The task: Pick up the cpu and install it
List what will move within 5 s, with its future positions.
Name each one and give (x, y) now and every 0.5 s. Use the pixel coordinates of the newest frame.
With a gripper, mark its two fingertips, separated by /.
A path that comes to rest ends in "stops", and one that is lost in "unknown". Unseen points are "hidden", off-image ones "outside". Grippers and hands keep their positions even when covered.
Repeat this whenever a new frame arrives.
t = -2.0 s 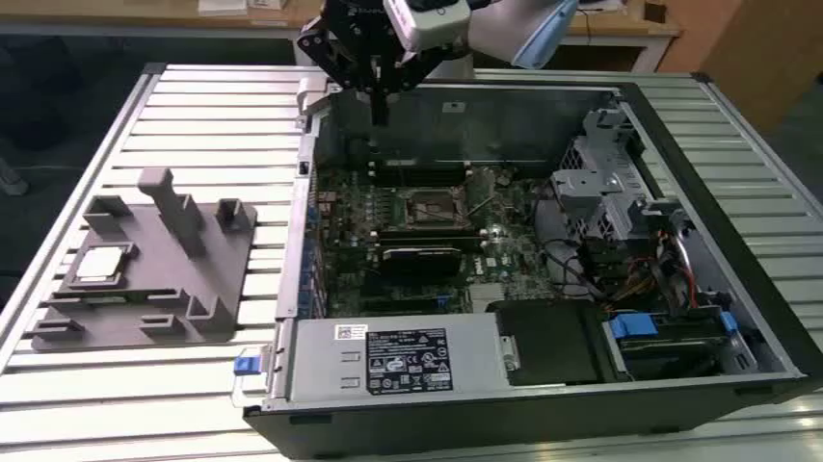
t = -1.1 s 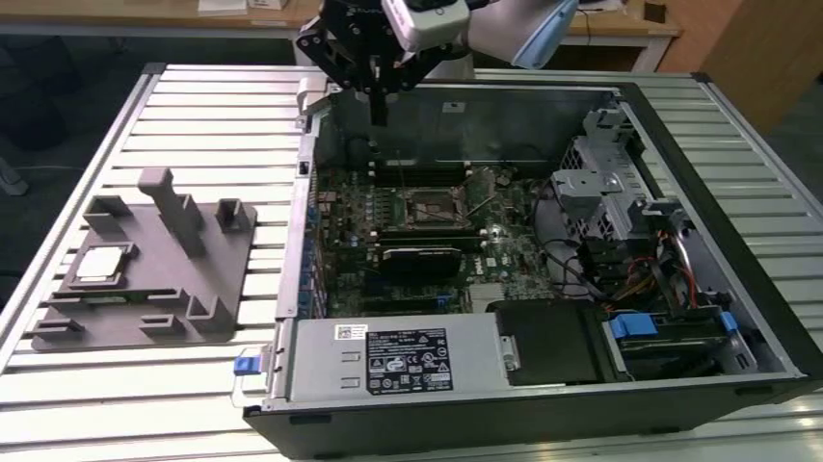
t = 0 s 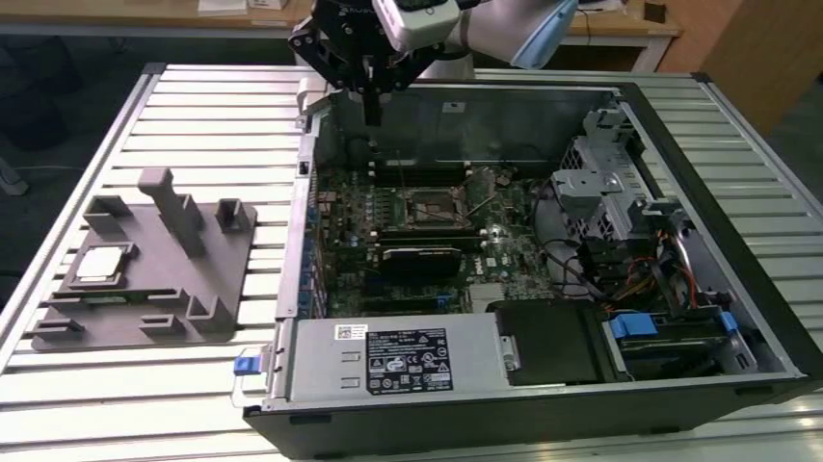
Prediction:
gripper: (374, 126)/(374, 126) (370, 126)/(369, 126) (366, 126)/(365, 126) (361, 127)/(360, 127) (355, 127)/(354, 127) (347, 127)/(346, 127) (338, 127)/(337, 127) (329, 127)/(329, 127) (320, 127)/(319, 127) (311, 127)/(310, 127) (301, 127)/(300, 127)

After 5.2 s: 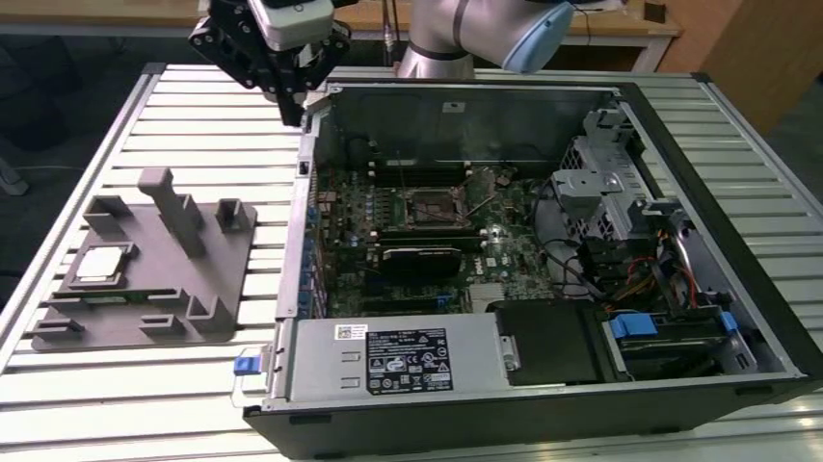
gripper: (297, 127)/(296, 127) (286, 127)/(285, 127) (275, 127)/(275, 127) (266, 127)/(265, 127) (256, 128)/(255, 128) (245, 128)/(244, 128) (235, 128)/(235, 128) (222, 128)/(221, 128) (211, 128)/(210, 128) (201, 128)/(201, 128) (193, 129)/(192, 129)

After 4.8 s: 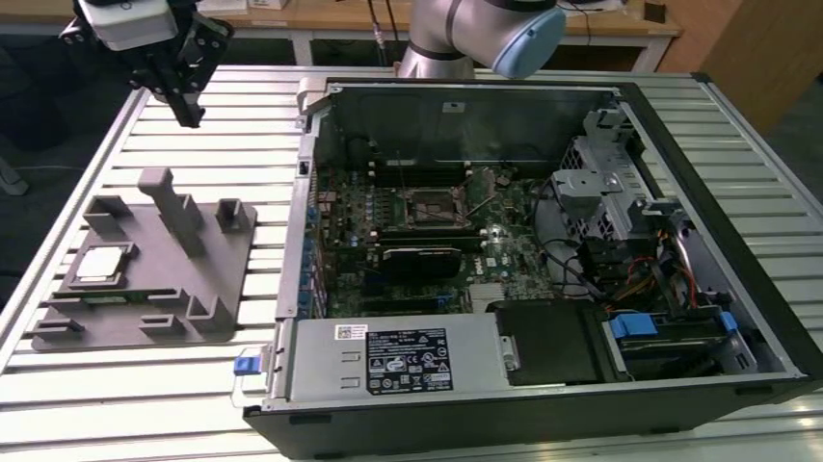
gripper: (196, 129)/(195, 129) (187, 130)/(187, 130) (180, 133)/(179, 133) (174, 135)/(173, 135) (167, 137)/(167, 137) (160, 139)/(160, 139) (152, 141)/(152, 141) (145, 144)/(145, 144) (138, 146)/(138, 146) (132, 149)/(131, 149) (125, 151)/(125, 151)

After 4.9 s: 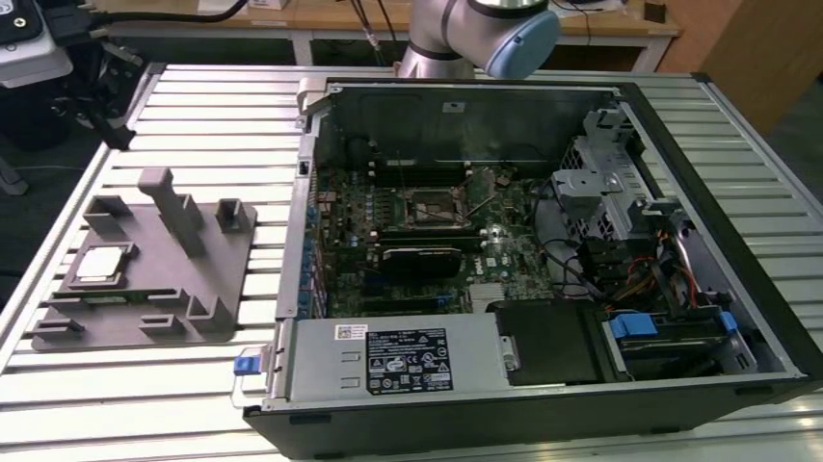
gripper: (127, 151)/(126, 151) (120, 154)/(120, 154) (114, 156)/(114, 156) (109, 159)/(108, 159) (105, 163)/(104, 163) (103, 166)/(103, 166) (103, 170)/(102, 170) (102, 175)/(101, 175) (100, 179)/(100, 179) (98, 184)/(98, 184) (96, 189)/(96, 189)

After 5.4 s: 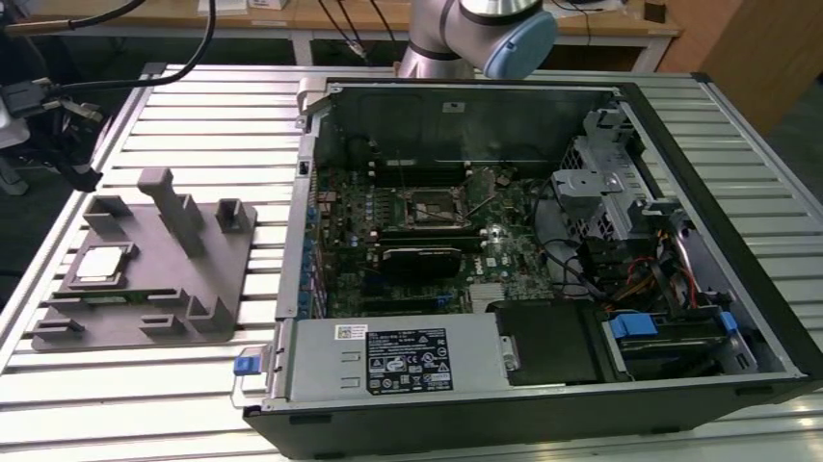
gripper: (95, 193)/(94, 193) (93, 197)/(92, 197) (92, 198)/(92, 198) (92, 198)/(91, 198) (92, 198)/(91, 198) (91, 201)/(90, 201) (89, 205)/(88, 205) (85, 209)/(84, 209) (81, 213)/(80, 213) (80, 217)/(79, 217) (80, 222)/(79, 222)

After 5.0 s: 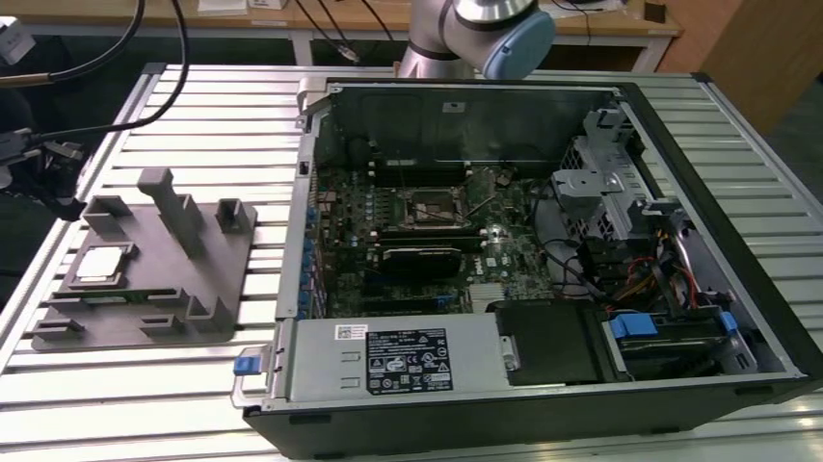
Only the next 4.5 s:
gripper: (80, 222)/(79, 222) (81, 228)/(80, 228) (82, 235)/(82, 235) (85, 241)/(84, 241) (87, 248)/(87, 248) (90, 254)/(90, 254) (93, 260)/(93, 260) (95, 263)/(94, 263) (95, 265)/(95, 265) (98, 269)/(97, 269)

